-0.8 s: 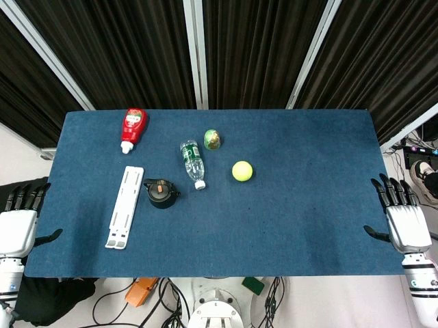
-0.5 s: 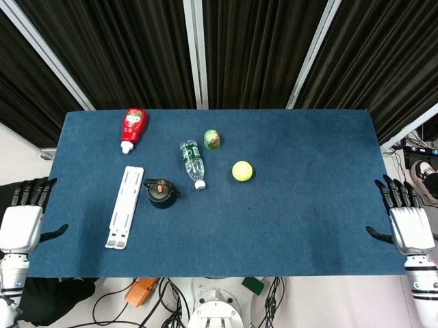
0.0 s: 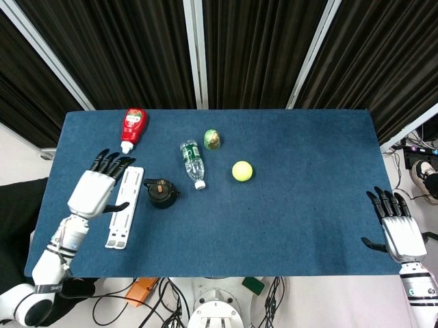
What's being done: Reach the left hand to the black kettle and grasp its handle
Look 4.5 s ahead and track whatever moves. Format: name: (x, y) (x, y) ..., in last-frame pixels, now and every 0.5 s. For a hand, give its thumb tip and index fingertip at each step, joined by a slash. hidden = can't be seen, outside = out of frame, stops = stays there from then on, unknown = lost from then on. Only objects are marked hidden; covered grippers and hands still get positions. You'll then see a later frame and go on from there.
black kettle: (162, 193) (162, 193) (163, 193) (162, 194) (161, 194) (153, 193) (142, 188) (135, 187) stops
left robot hand: (129, 204)/(135, 159) (167, 195)/(168, 171) (172, 192)/(169, 174) (172, 193)/(164, 181) (177, 200)/(160, 185) (175, 184)/(151, 179) (164, 175)/(142, 174) (153, 171)/(134, 175) (146, 173)/(133, 175) (145, 175)/(133, 175)

